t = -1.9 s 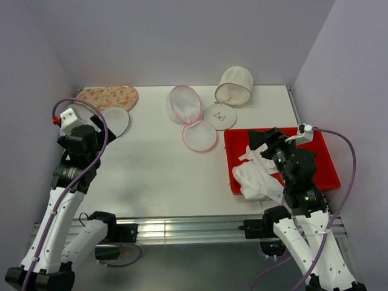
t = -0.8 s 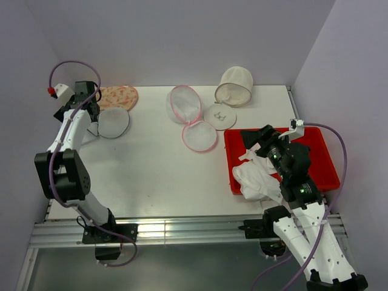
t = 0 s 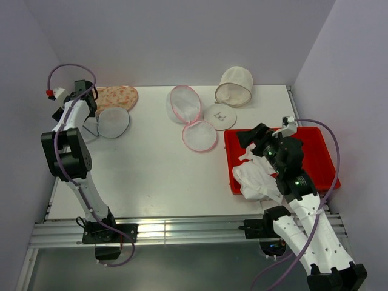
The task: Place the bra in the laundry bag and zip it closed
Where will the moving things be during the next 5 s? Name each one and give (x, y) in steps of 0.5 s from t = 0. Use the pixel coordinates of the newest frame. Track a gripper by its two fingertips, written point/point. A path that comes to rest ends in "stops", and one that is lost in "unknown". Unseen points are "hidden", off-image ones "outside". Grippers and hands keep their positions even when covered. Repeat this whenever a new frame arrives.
white bra: (265, 157) (265, 157) (265, 157) (265, 157) (265, 157) (265, 157) (266, 156) (271, 149) (273, 130) (245, 118) (191, 125)
grey-rimmed white mesh laundry bag: (100, 124) (100, 124) (107, 134) (113, 141) (116, 145) stops
robot's left gripper: (67, 132)/(78, 119) (79, 133)/(81, 132) (92, 135)/(92, 135) (96, 136)/(96, 136) (88, 139)/(101, 129) (105, 130)/(118, 121) (124, 137)/(137, 130) (126, 139)/(139, 133) stops
robot's right gripper: (238, 132)/(253, 138) (236, 133)/(251, 139) (235, 135)/(251, 141) (235, 134)/(251, 140) (243, 140)/(260, 148) (269, 145)/(285, 158) (274, 151)/(287, 166) (279, 150)/(279, 150) (280, 124)/(280, 124) (252, 114)/(252, 114) (199, 117)/(199, 117)

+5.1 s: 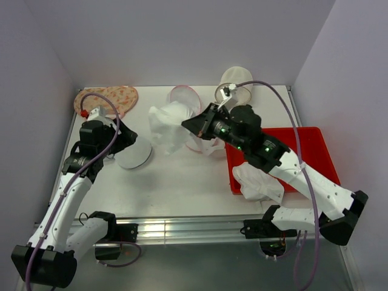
white bra: (175, 128) (164, 150) (183, 159) (186, 163) (186, 165) (187, 164) (188, 164) (188, 163) (187, 163) (186, 163) (183, 165)
robot's left gripper: (121, 141)/(135, 134) (105, 132)/(119, 123) (113, 139)/(126, 131) (137, 152)/(148, 146) (148, 161)/(159, 156) (152, 164)/(163, 159) (168, 162)/(178, 159) (173, 163)/(179, 162) (174, 163)/(178, 162) stops
robot's right gripper: (183, 123)/(183, 123) (174, 144)/(174, 144) (196, 154)/(196, 154) (199, 161)/(199, 161) (190, 166)/(192, 169) (185, 165)/(192, 173) (201, 154)/(214, 163) (193, 156)/(208, 163) (189, 156)/(204, 162) (182, 158)/(194, 166) (178, 153)/(187, 162)

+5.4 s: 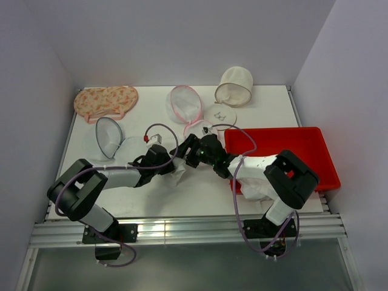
white bra: (179, 166) (179, 167) (186, 166) (194, 163) (199, 162) (204, 161) (209, 159) (213, 155) (217, 147) (222, 129) (223, 125)
grey-rimmed white mesh laundry bag: (116, 145) (116, 145) (116, 145) (116, 145) (116, 145) (116, 145) (123, 139) (134, 130) (151, 127) (178, 147) (197, 174)
robot's left gripper: (174, 165)/(175, 165) (171, 168)/(174, 167) (154, 164)/(165, 159) (149, 169)/(156, 159) (148, 171)/(151, 158) (147, 167)/(148, 154) (142, 163)/(142, 152) (142, 154)/(142, 154) (152, 140)/(152, 140) (165, 163)/(165, 163) (172, 181)/(172, 181)
robot's right gripper: (170, 152)/(178, 159) (179, 159)/(180, 160) (186, 157)/(186, 157) (193, 154)/(193, 154) (202, 153)/(202, 154) (203, 155)/(204, 155) (204, 155)/(204, 155) (206, 153)/(206, 153) (213, 142)/(214, 142) (218, 125)/(218, 125) (218, 119)/(219, 119)

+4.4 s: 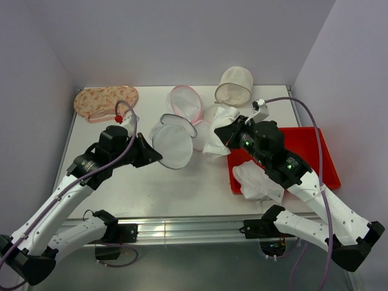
white bra: (221, 132) (227, 118) (207, 150) (206, 146) (199, 154) (199, 160) (197, 167) (196, 171) stops
grey-rimmed white mesh laundry bag: (173, 141) (197, 170) (193, 190) (190, 189) (189, 185) (189, 184) (188, 182) (187, 179) (188, 176) stops
robot's left gripper: (161, 156)/(161, 156) (174, 177)/(174, 177) (159, 201)/(159, 201) (155, 198)/(155, 198) (156, 191)/(156, 191) (155, 192)/(155, 192) (155, 190)/(155, 190) (157, 188)/(157, 188) (159, 181)/(159, 181) stops
robot's right gripper: (217, 129)/(217, 129) (222, 116)/(222, 116) (204, 147)/(205, 147) (205, 143)/(205, 143) (194, 157)/(194, 157) (192, 161)/(193, 161) (190, 170)/(191, 170) (190, 174)/(191, 174) (195, 171)/(195, 171) (200, 166)/(200, 166) (194, 167)/(203, 163)

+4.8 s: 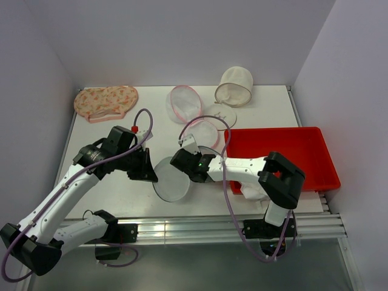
white bra: (199, 170) (197, 170) (195, 172) (191, 175) (185, 178) (185, 178) (184, 178) (184, 179) (186, 178) (191, 174) (194, 169)
grey-rimmed white mesh laundry bag: (187, 173) (184, 176) (181, 179) (177, 182) (173, 186) (173, 186) (173, 186) (172, 186) (173, 187) (176, 183) (182, 179)
robot's left gripper: (157, 179)/(157, 179) (156, 181)/(156, 181) (154, 184)/(154, 184) (149, 191)/(149, 191) (148, 192)/(148, 192) (148, 192)/(148, 192) (148, 192)/(148, 192) (148, 192)/(148, 192) (147, 192)/(147, 192) (147, 190)/(147, 190) (150, 190)/(150, 190)
robot's right gripper: (198, 166)/(201, 165) (189, 162)/(204, 156) (184, 163)/(202, 156) (199, 154)/(216, 153) (190, 163)/(205, 161) (184, 165)/(198, 162) (179, 166)/(193, 163) (180, 167)/(188, 165) (186, 172)/(187, 172) (198, 159)/(198, 159) (201, 154)/(204, 154)

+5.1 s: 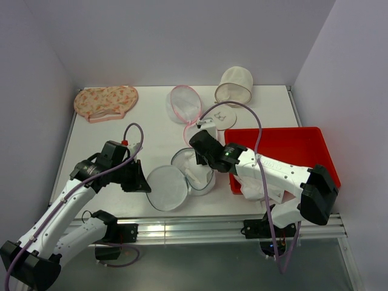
robot's left gripper: (150, 190)/(150, 190) (151, 189)/(151, 189) (151, 189)/(151, 189) (151, 189)/(151, 189) (151, 188)/(151, 188) (152, 187)/(152, 187) (153, 187)/(153, 187) (153, 188)/(153, 188) (153, 188)/(153, 188) (154, 186)/(155, 186) (149, 176)/(155, 175)
robot's right gripper: (199, 155)/(206, 154) (197, 158)/(211, 155) (194, 162)/(206, 159) (191, 168)/(195, 167) (190, 173)/(193, 173) (189, 163)/(199, 161) (164, 194)/(177, 185) (155, 209)/(167, 198) (156, 205)/(166, 196) (162, 197)/(162, 197) (163, 194)/(163, 194)

